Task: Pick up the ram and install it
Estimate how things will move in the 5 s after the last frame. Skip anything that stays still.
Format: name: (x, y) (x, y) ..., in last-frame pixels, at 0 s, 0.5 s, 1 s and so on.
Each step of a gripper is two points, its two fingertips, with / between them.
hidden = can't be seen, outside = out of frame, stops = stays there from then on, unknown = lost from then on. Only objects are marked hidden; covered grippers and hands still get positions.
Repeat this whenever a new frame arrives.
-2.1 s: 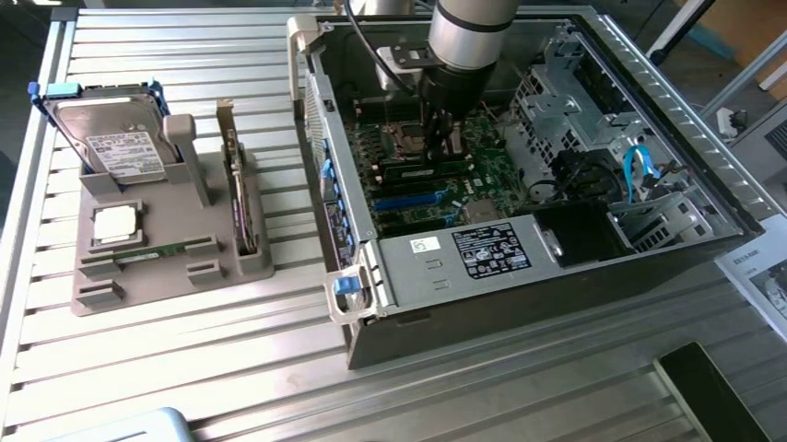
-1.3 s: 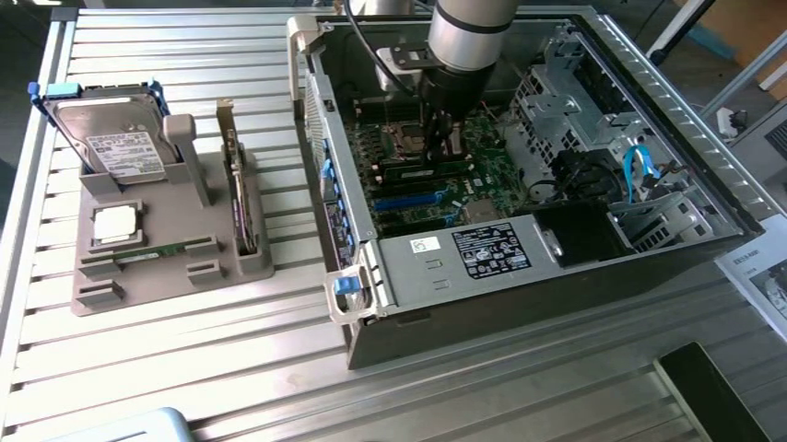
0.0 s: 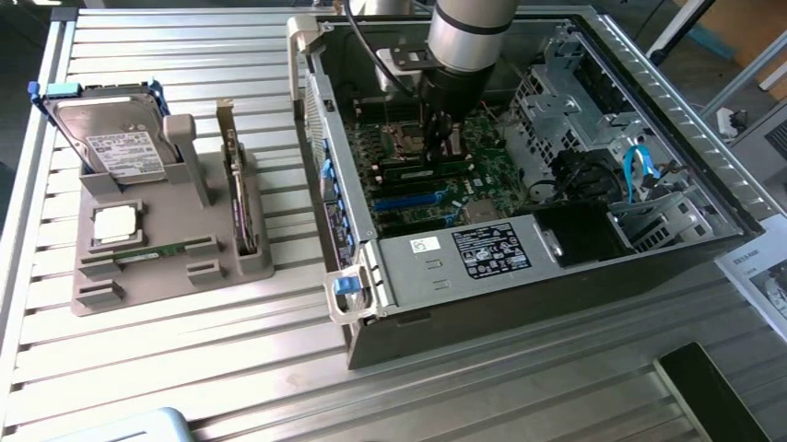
gripper: (421, 243)/(421, 244) (421, 244)/(421, 244) (421, 241)/(421, 241) (421, 236)/(421, 237) (422, 234)/(422, 235) (417, 234)/(417, 235) (408, 234)/(408, 234) (399, 234)/(399, 234) (390, 234)/(390, 234) (388, 234)/(388, 234) (383, 234)/(383, 234)

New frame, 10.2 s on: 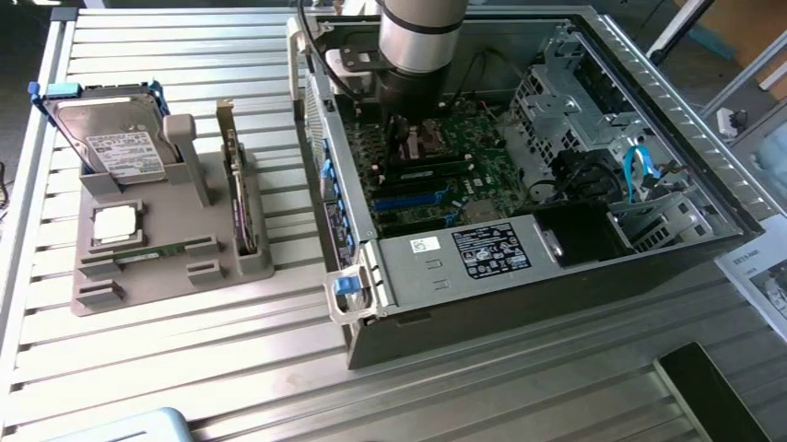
gripper: (382, 242)/(382, 242) (382, 238)/(382, 239) (382, 235)/(382, 236) (382, 231)/(382, 232) (381, 229)/(381, 229) (381, 226)/(381, 226) (381, 223)/(381, 223) (381, 220)/(381, 220) (381, 216)/(381, 216) stops

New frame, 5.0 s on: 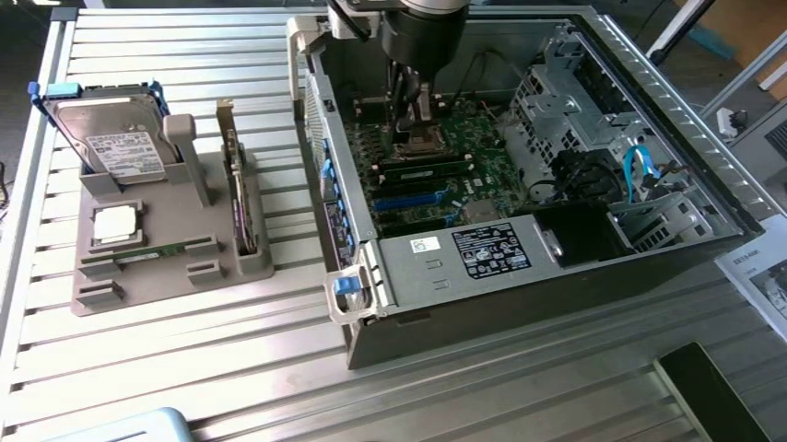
gripper: (381, 210)/(381, 210) (381, 210)/(381, 210) (387, 210)/(387, 210) (396, 210)/(396, 211) (408, 211)/(408, 211) (419, 211)/(419, 211) (428, 211)/(428, 211) (435, 211)/(435, 211) stops

